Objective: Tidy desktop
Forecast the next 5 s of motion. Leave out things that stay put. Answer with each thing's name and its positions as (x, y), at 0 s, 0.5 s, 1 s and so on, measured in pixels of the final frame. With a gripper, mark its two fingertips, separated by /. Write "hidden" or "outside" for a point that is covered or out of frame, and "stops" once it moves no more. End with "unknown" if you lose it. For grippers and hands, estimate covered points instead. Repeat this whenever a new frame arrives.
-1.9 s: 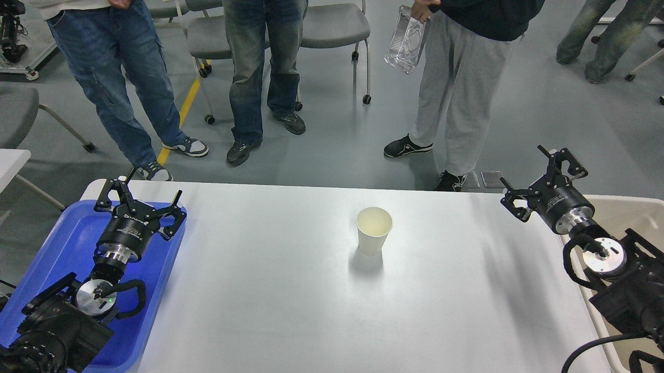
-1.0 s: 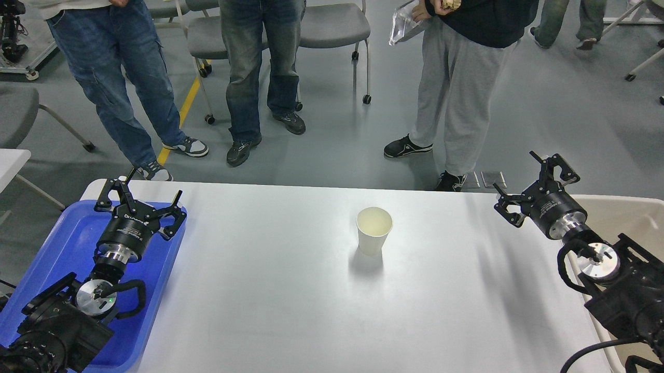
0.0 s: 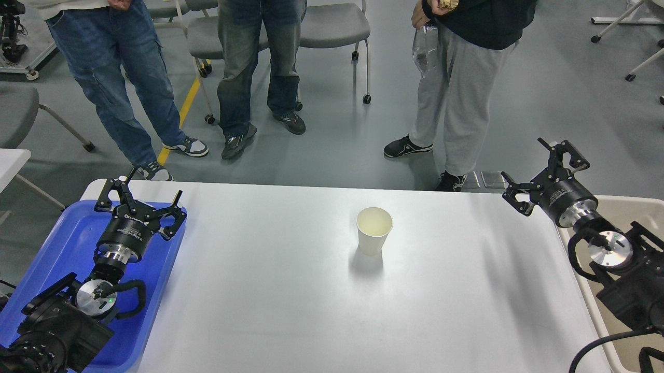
robot's right gripper: (550, 134)/(515, 163) (600, 69)/(558, 106) (612, 19)/(572, 67) (524, 4)/(505, 59) (405, 99)/(425, 132) (373, 165)/(407, 175) (365, 192)/(401, 192) (374, 202)/(409, 202) (375, 211)/(408, 212) (385, 218)/(385, 218) (385, 218)/(385, 218)

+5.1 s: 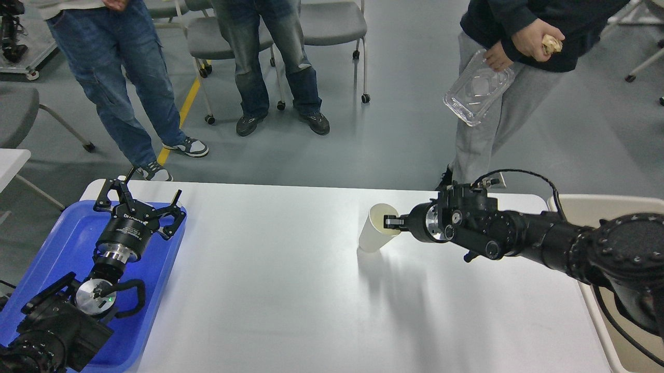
white paper cup: (379, 227) (411, 173) (426, 120) (482, 81) (603, 87) (646, 148) (641, 205) (637, 252) (637, 271) hidden hidden
robot's right gripper: (387, 216)/(387, 216) (419, 167)/(419, 167) (444, 104)/(444, 104) (509, 74)/(509, 74) (639, 92)/(639, 92) outside outside (655, 273)/(655, 273) (657, 290)/(655, 293) outside/(650, 320) (663, 256)/(641, 291)

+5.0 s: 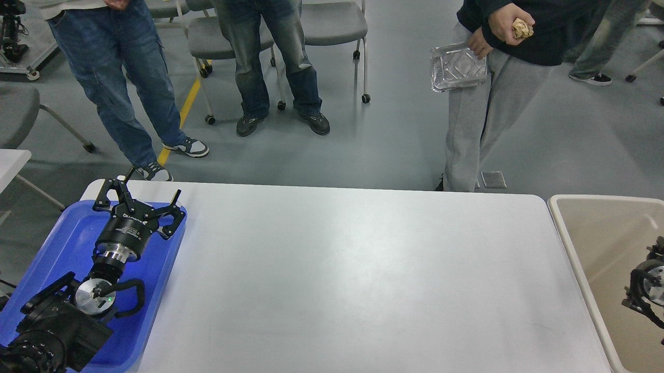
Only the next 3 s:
robot's right gripper: (662, 251)/(640, 287) (621, 153)/(586, 184) (576, 100)/(535, 131) (543, 132)/(505, 158) (535, 144)/(498, 168) (518, 135)/(483, 162) (518, 138)/(483, 165)

